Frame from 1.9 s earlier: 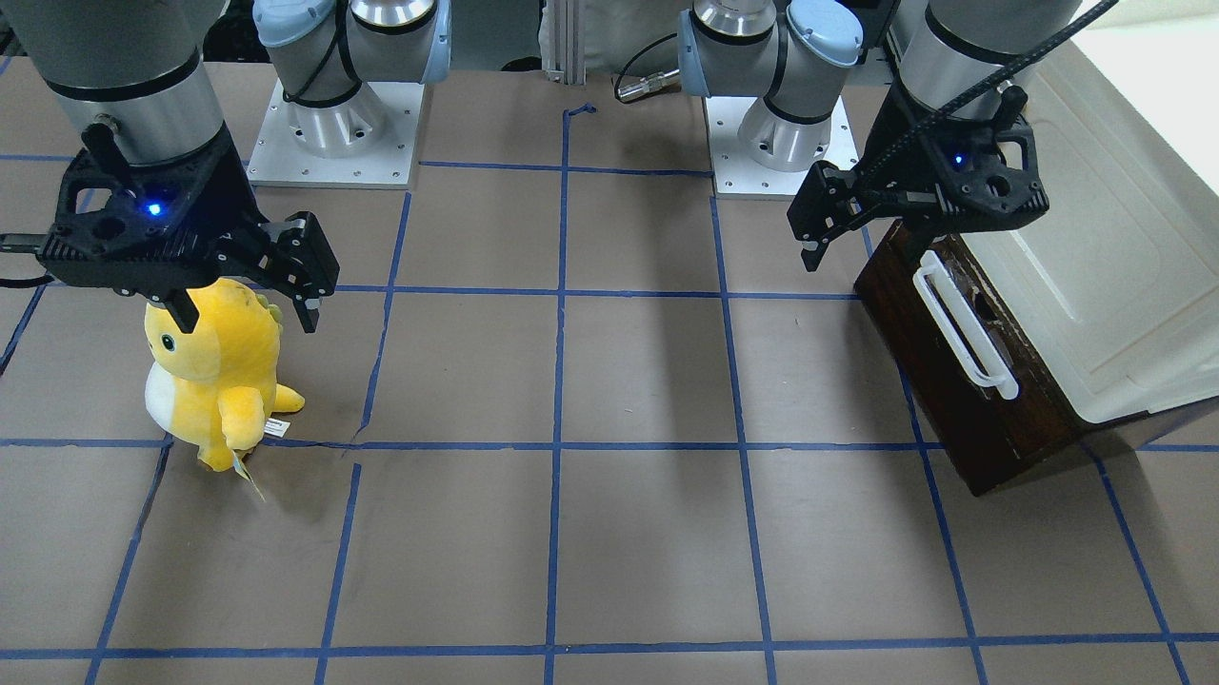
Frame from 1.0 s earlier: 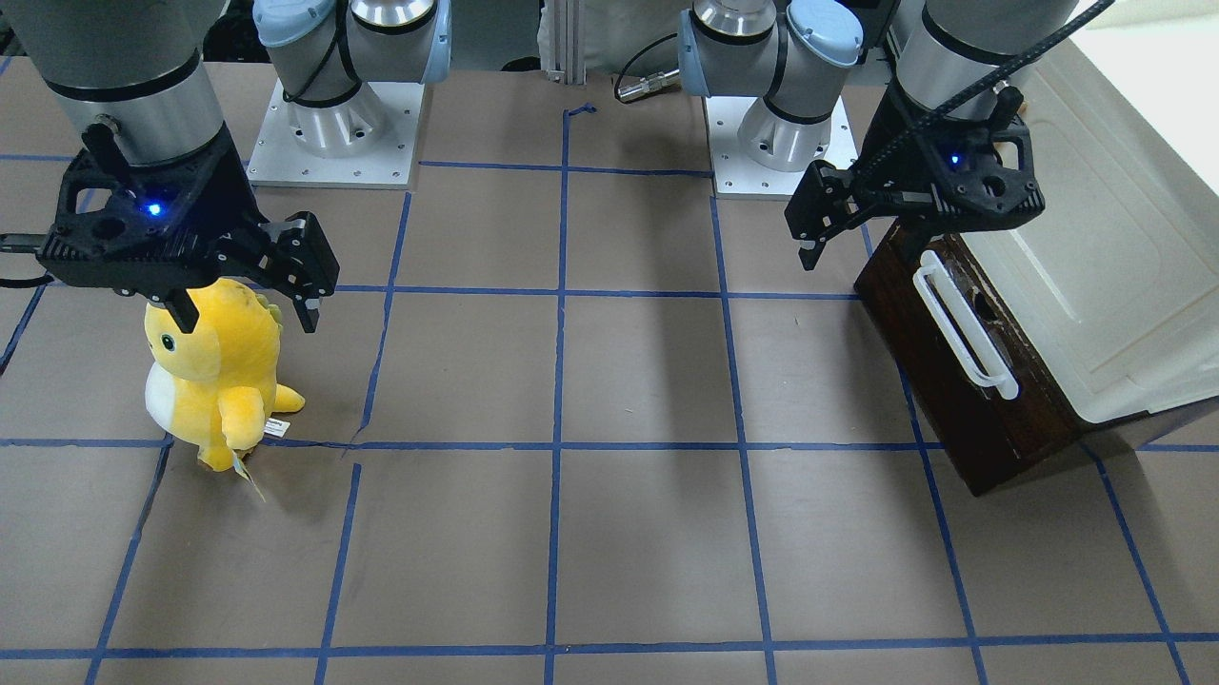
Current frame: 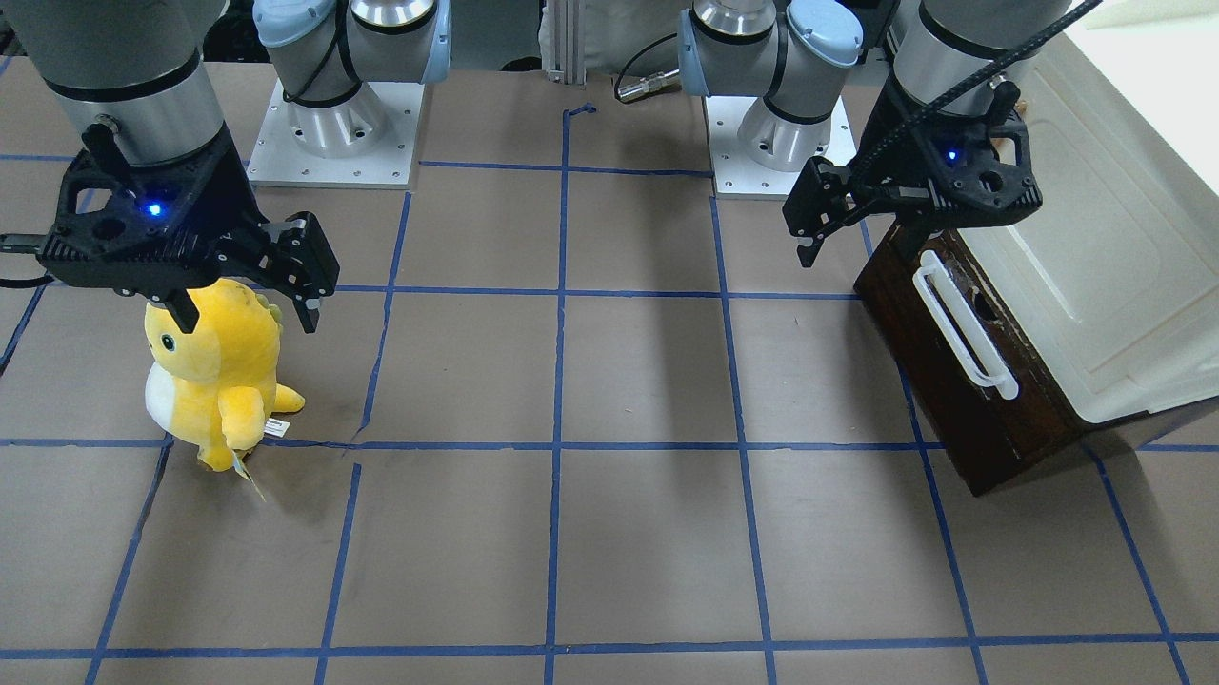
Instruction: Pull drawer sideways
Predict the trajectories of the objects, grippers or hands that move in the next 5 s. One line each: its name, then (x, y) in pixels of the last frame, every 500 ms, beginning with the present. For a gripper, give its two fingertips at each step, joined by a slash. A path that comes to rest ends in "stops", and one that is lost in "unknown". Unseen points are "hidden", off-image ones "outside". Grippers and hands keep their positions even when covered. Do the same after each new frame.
robot's left gripper: (898, 256)/(806, 263) (892, 271)/(802, 278) (859, 304)/(777, 321) (849, 318)/(776, 341) (890, 304)/(826, 325) (928, 304)/(871, 319) (959, 296)/(902, 312) (975, 297)/(919, 318) (977, 300)/(923, 326) (966, 310)/(941, 322) (963, 312)/(944, 321)

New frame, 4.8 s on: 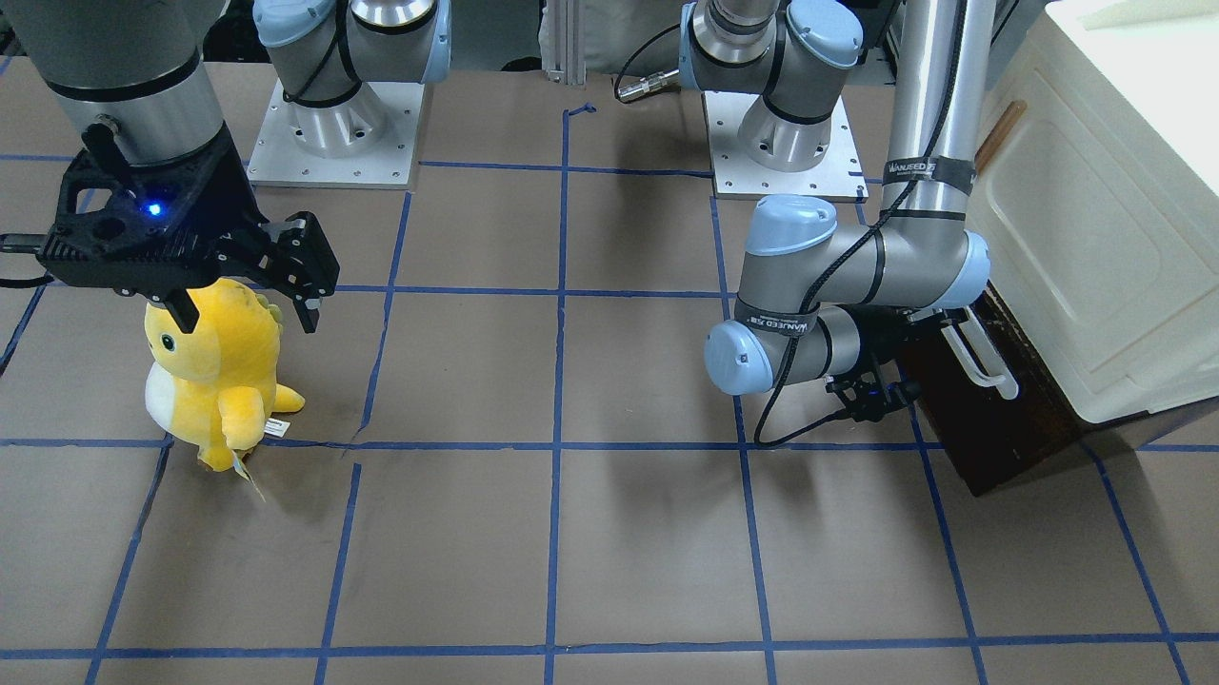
dark wooden drawer with white handle: (1044, 329) (1044, 329) (1040, 330) (1033, 332) (1023, 333) (1013, 335) (1008, 336) (1003, 337) (997, 339) (991, 340) (982, 342)
robot's left gripper: (964, 312)/(944, 321) (960, 313)/(944, 320) (957, 315)/(944, 321) (948, 317)/(936, 323) (935, 319)/(922, 324) (922, 319)/(910, 325) (916, 322)/(904, 327) (911, 325)/(899, 330) (906, 328)/(894, 333) (898, 333)/(886, 338) (887, 334)/(875, 339)

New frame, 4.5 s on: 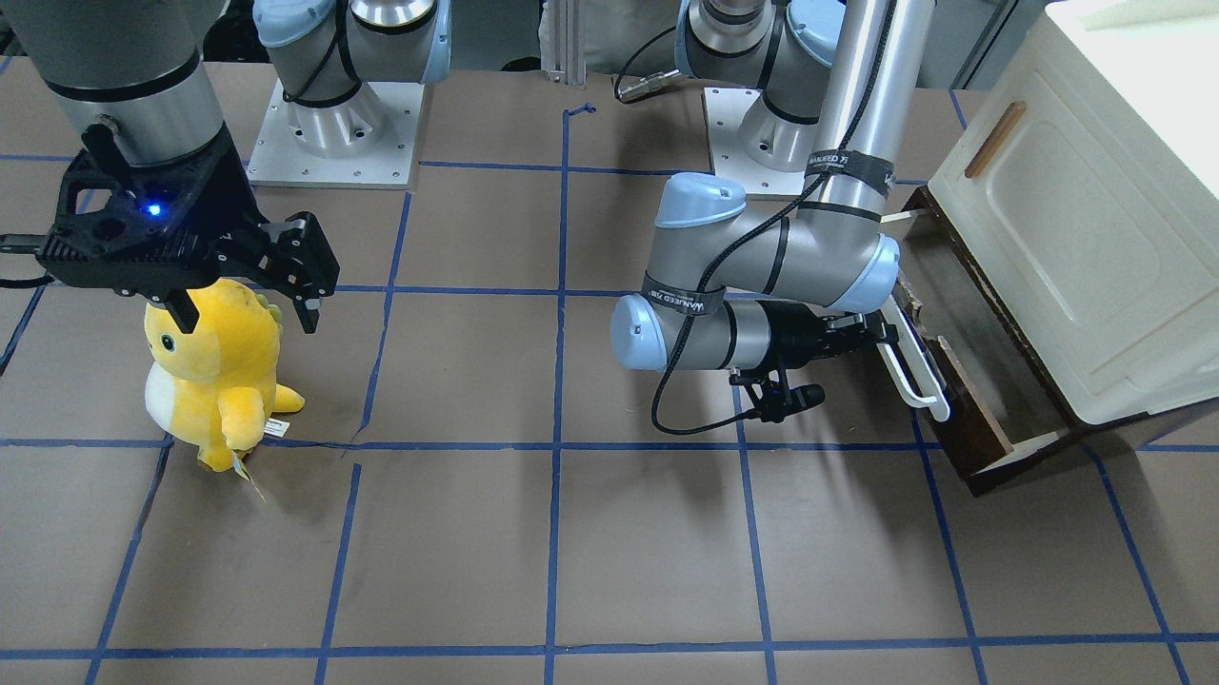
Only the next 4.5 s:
dark wooden drawer with white handle: (990, 341) (981, 342) (972, 343) (962, 344) (957, 345) stops
robot's left gripper: (896, 333)/(885, 338) (886, 334)/(875, 339) (876, 334)/(864, 339) (866, 333)/(854, 338) (856, 332)/(845, 337) (876, 321)/(832, 342) (879, 313)/(811, 340) (849, 292)/(761, 312) (840, 256)/(749, 263) (846, 253)/(756, 252)

